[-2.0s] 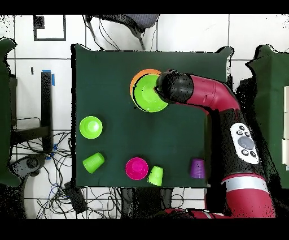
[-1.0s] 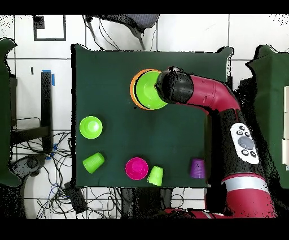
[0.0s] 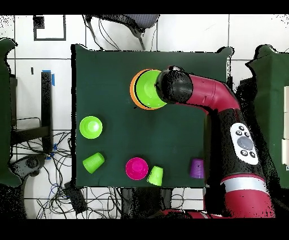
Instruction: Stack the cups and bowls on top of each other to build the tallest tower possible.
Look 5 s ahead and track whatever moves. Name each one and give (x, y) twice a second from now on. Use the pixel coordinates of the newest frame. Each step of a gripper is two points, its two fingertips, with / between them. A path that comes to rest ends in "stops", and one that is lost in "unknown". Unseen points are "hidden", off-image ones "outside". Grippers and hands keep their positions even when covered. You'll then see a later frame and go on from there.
gripper: (166, 77)/(166, 77) (167, 77)/(167, 77) (166, 78)/(167, 77) (162, 86)/(168, 79) (163, 88)/(169, 81) (165, 85)/(172, 78) (170, 85)/(177, 77) (186, 89)/(194, 81) (205, 86)/(212, 79) (203, 89)/(210, 82) (197, 93)/(204, 86)

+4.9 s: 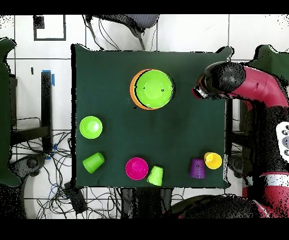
gripper: (198, 93)/(205, 86) (194, 91)/(201, 84) (198, 91)/(204, 84) (213, 101)/(219, 93) (225, 114)/(231, 105) (220, 122)/(226, 113) (214, 131)/(218, 122) (212, 136)/(215, 127) (213, 139)/(215, 130) (212, 142)/(214, 134) (214, 149)/(216, 141)

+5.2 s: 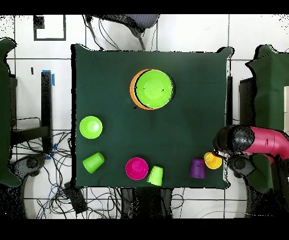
gripper: (215, 153)/(218, 145) (214, 153)/(216, 145) (212, 152)/(214, 144) (208, 151)/(210, 143) (205, 150)/(207, 142) (205, 150)/(207, 142) (210, 148)/(212, 140) (214, 147)/(217, 138) (215, 149)/(218, 140) (213, 155)/(216, 147) (216, 159)/(219, 150)

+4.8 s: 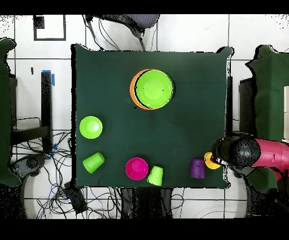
gripper: (214, 157)/(216, 148) (217, 160)/(220, 151) (217, 157)/(219, 149) (210, 153)/(213, 145) (205, 154)/(208, 145) (204, 153)/(206, 145) (204, 153)/(206, 145) (210, 152)/(213, 144) (213, 152)/(215, 144) stops

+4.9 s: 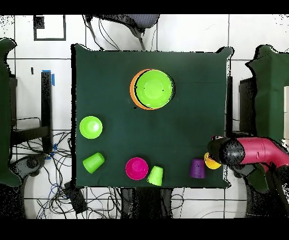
yellow cup: (213, 161) (213, 161) (213, 161) (213, 161) (213, 161) (213, 161) (213, 161) (213, 161) (213, 161) (211, 159) (205, 157)
gripper: (212, 152)/(214, 143) (217, 153)/(218, 145) (220, 155)/(221, 146) (222, 156)/(223, 148) (223, 156)/(225, 147) (225, 157)/(227, 148) (221, 157)/(224, 149) (219, 157)/(222, 149) (215, 156)/(217, 148) (206, 157)/(208, 149) (200, 158)/(202, 150)

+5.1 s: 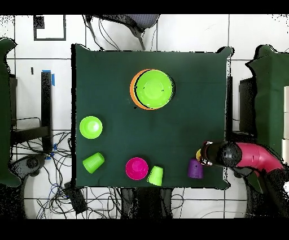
yellow cup: (204, 156) (201, 158) (199, 158) (196, 148) (192, 133) (187, 119) (181, 103) (175, 92) (168, 92) (170, 95) (170, 94)
purple cup: (196, 168) (182, 175) (172, 178) (166, 178) stops
gripper: (200, 158)/(202, 150) (200, 153)/(200, 153) (199, 153)/(199, 153) (196, 143)/(196, 143) (195, 126)/(195, 126) (190, 112)/(190, 112) (185, 95)/(185, 95) (178, 83)/(178, 83) (172, 84)/(172, 84) (173, 88)/(173, 88) (174, 86)/(174, 86)

